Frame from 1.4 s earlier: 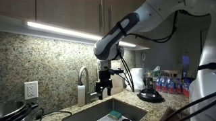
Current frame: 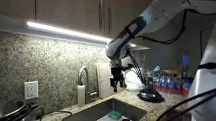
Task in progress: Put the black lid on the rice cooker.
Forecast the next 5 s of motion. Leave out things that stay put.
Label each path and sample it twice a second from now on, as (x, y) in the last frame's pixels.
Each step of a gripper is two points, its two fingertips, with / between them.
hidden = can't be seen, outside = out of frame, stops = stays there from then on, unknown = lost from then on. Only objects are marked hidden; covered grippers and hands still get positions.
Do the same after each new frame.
gripper: (122, 87)/(116, 92) (130, 78)/(126, 84) (134, 74)/(130, 81) (134, 74)/(130, 81) (138, 75)/(135, 82) (142, 78)/(141, 86) (145, 82)/(146, 90) (149, 82)/(149, 90) (148, 85)/(149, 90) (149, 88)/(149, 89) (150, 88)/(150, 89)

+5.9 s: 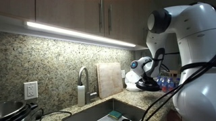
black rice cooker lid: (148, 85) (143, 83) (138, 80) (136, 85) (129, 91) (117, 98) (105, 104) (94, 109) (89, 104) (84, 99) (57, 98)
gripper: (148, 78)/(148, 79) (143, 75)/(143, 76) (135, 74)/(136, 74) (135, 75)/(135, 75) (126, 84)/(126, 85) (112, 87)/(112, 88) (99, 92)/(100, 93) (86, 96)/(87, 98) (77, 88)/(78, 89) (79, 86)/(80, 87) (62, 88)/(63, 90)

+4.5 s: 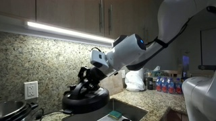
black rice cooker lid: (86, 99) (59, 98) (33, 98) (11, 103) (3, 108) (5, 108) (7, 107) (5, 107) stops
gripper: (79, 85)/(80, 87) (64, 89)/(65, 90) (25, 78)/(27, 79) outside outside outside outside outside outside outside outside

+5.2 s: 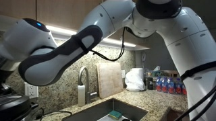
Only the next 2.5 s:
gripper: outside outside outside/(6, 113) (43, 69)/(57, 78) (94, 53)/(108, 55) (94, 54)/(108, 56)

